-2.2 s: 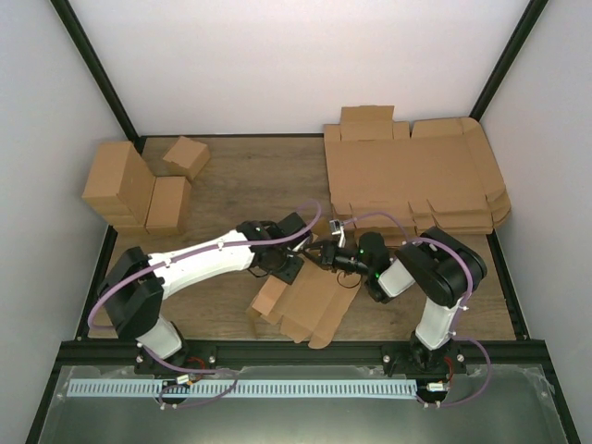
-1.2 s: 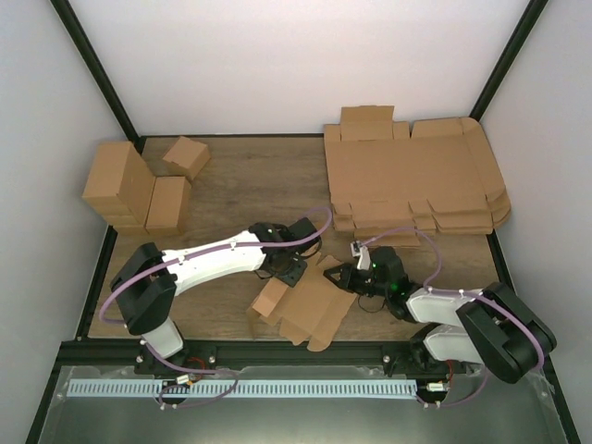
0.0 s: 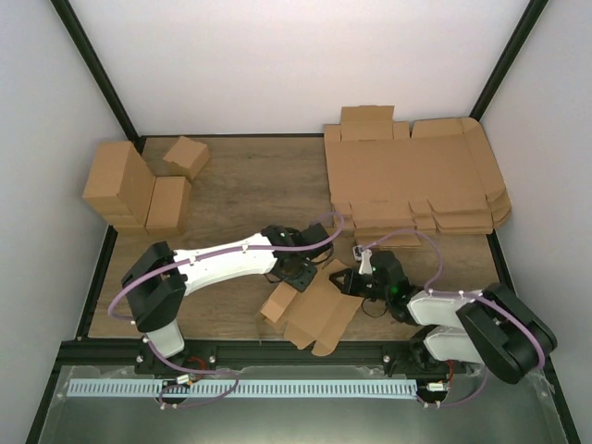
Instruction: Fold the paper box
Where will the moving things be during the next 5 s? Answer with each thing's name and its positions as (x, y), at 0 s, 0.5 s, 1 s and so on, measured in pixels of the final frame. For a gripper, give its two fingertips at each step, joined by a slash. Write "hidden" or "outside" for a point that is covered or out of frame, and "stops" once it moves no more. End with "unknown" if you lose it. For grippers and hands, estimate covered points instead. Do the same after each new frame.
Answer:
brown cardboard box blank: (312, 303) (315, 304) (318, 307) (320, 309) (322, 310) (323, 312) (324, 314) (326, 315) stops
robot's left gripper: (291, 273)/(304, 281) (293, 273)/(306, 281) (295, 276)/(308, 284) (296, 280)/(308, 288) (298, 280)/(310, 289) (300, 282)/(313, 291) stops
robot's right gripper: (330, 277)/(331, 277) (331, 256)/(332, 256) (324, 247)/(325, 247) (319, 254)/(319, 254) (328, 251)/(329, 251) (325, 245)/(326, 245) (322, 254)/(322, 254) (326, 257)/(328, 256) (327, 255)/(329, 255) (327, 263)/(329, 263) (330, 264)/(333, 263)

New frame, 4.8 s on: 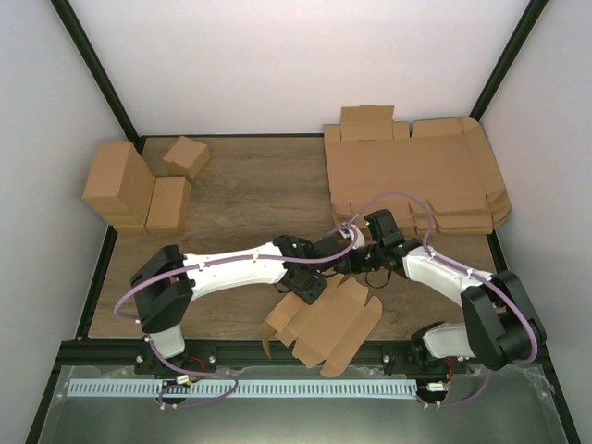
robot's right gripper: (326, 266)/(328, 266) (337, 265)/(339, 265) (340, 267)/(341, 267) (334, 282)/(334, 282) (329, 289)/(329, 289) (338, 277)/(339, 277) (341, 262)/(342, 262) (336, 265)/(337, 265) (331, 272)/(331, 272) (329, 280)/(329, 280) (333, 273)/(334, 273)

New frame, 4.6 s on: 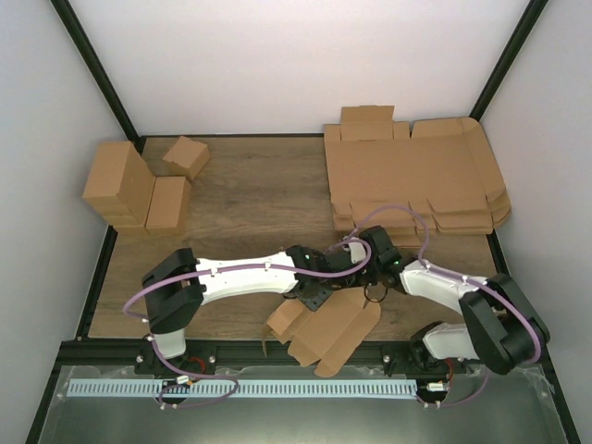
robot's right gripper: (330, 277)/(331, 277) (336, 272)/(336, 272) (344, 257)/(356, 257) (339, 254)/(358, 249) (340, 253)/(344, 251) (341, 254)/(341, 254) (341, 257)/(341, 257) (336, 253)/(337, 253) (337, 254)/(337, 254) (335, 271)/(336, 271) (330, 278)/(336, 281)

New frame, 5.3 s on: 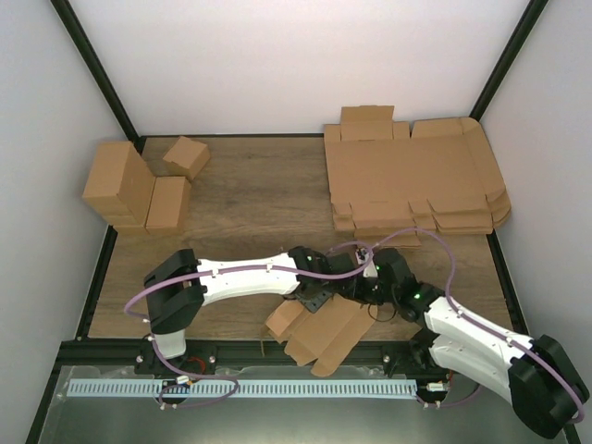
brown cardboard box blank: (321, 322) (322, 324) (324, 326) (323, 324) (322, 320) (307, 306) (291, 291) stops
robot's left gripper: (302, 287)/(313, 297) (305, 289)/(315, 300) (307, 290)/(317, 301) (306, 288)/(316, 299) (308, 287)/(319, 297) (294, 279)/(305, 289) (266, 254)/(277, 263) (270, 251)/(279, 261) stops
robot's right gripper: (329, 285)/(337, 287) (329, 290)/(336, 291) (326, 287)/(334, 284) (328, 284)/(342, 279) (332, 279)/(345, 277) (339, 276)/(355, 282) (337, 248)/(352, 253) (325, 215)/(334, 217) (301, 227)/(307, 227) (309, 246)/(314, 246) (309, 246)/(315, 241)

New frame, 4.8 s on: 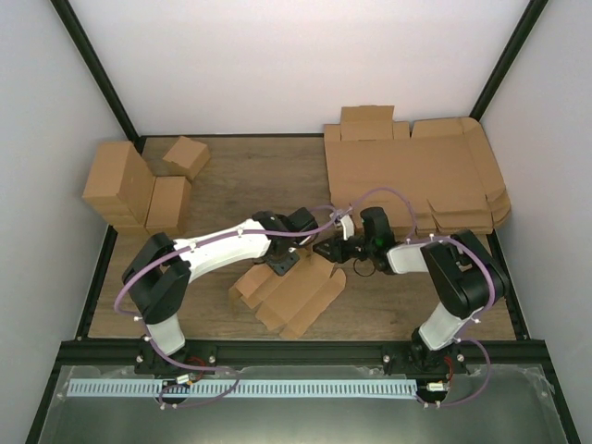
robot's right gripper: (312, 248)/(319, 245) (305, 248)/(312, 241) (300, 253)/(306, 245) (299, 251)/(303, 247) (297, 250)/(303, 246) (297, 248)/(302, 244) (297, 245)/(298, 244) (295, 246)/(303, 240) (295, 254)/(305, 246) (297, 251)/(307, 244) (303, 246)/(304, 246)

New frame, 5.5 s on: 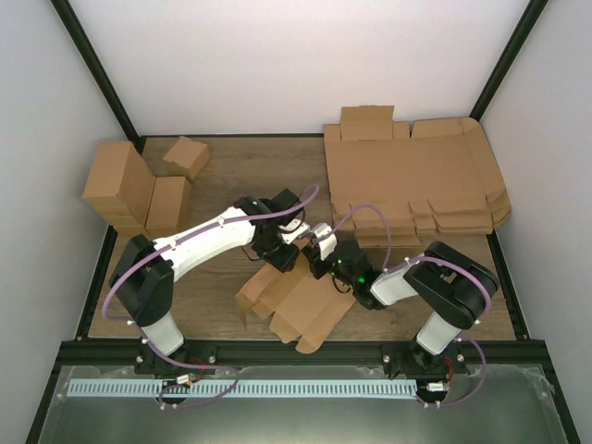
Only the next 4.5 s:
brown cardboard box blank: (296, 294) (293, 292) (294, 276) (296, 248) (297, 229) (297, 226) (298, 226) (294, 227) (286, 224) (282, 232)
robot's left gripper: (280, 260)/(291, 268) (275, 254)/(297, 268) (255, 217)/(287, 234) (230, 230)/(261, 226) (250, 257)/(267, 246) (256, 247)/(267, 239) (259, 235)/(263, 232) (259, 227)/(259, 227) (259, 215)/(259, 215) (263, 219)/(263, 219)
robot's right gripper: (300, 246)/(307, 242) (304, 244)/(305, 243) (317, 238)/(319, 237) (333, 234)/(335, 235) (336, 216)/(338, 217) (337, 213)/(339, 213) (338, 214)/(340, 214) (332, 214)/(343, 219) (315, 233)/(340, 238) (312, 250)/(334, 249)

